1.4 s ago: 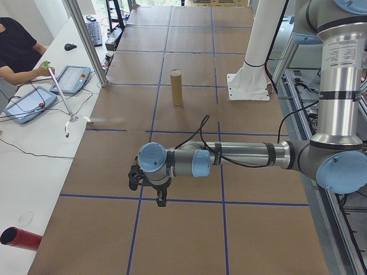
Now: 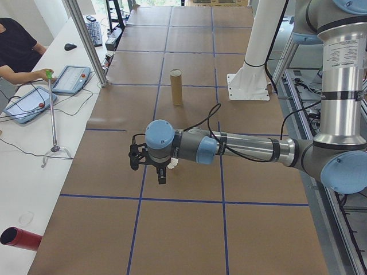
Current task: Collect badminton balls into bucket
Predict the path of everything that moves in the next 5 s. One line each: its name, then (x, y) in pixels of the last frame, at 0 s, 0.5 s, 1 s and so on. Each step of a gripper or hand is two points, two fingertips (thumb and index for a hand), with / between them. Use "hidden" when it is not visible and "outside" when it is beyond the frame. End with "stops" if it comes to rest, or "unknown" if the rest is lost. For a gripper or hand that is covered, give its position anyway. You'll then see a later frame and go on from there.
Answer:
white badminton shuttlecock: (170, 162) (170, 162) (170, 162) (170, 162) (170, 162) (170, 162) (170, 162) (170, 162) (170, 155) (171, 141) (172, 128)
black two-finger gripper: (162, 183)/(163, 175) (169, 182)/(172, 174) (176, 181)/(180, 174) (182, 180)/(187, 173) (180, 176)/(185, 169) (177, 172)/(182, 165) (173, 168)/(178, 162) (172, 166)/(176, 162) (172, 159)/(175, 155) (173, 145)/(175, 142) (173, 132)/(175, 129)

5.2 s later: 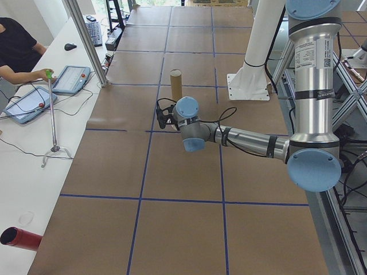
white badminton shuttlecock: (172, 123) (173, 109) (175, 95) (177, 80) (179, 64) (179, 56) (177, 57) (176, 59) (176, 61) (175, 63) (175, 67)
black two-finger gripper: (174, 127)/(175, 124) (176, 111)/(177, 109) (178, 95)/(179, 93) (178, 79)/(180, 77) (179, 63)/(180, 61) (179, 55)/(180, 53) (178, 57)/(180, 56) (178, 60)/(179, 60) (177, 62)/(179, 62) stops

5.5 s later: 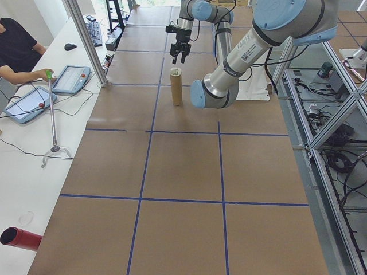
black two-finger gripper: (174, 64)/(183, 63) (172, 60)/(182, 58) (164, 74)/(174, 68) (155, 93)/(164, 82) (140, 143)/(150, 132) (144, 184)/(151, 172) (157, 220)/(160, 207) (155, 213)/(158, 201) (153, 204)/(157, 193) stops

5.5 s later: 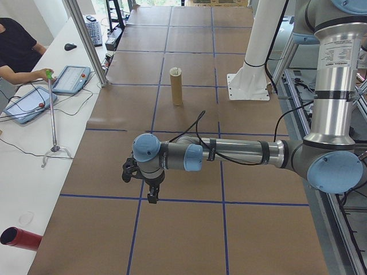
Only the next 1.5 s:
person's hand: (52, 70)/(52, 77) (50, 68)/(51, 74) (49, 66)/(50, 71) (48, 65)/(49, 70)

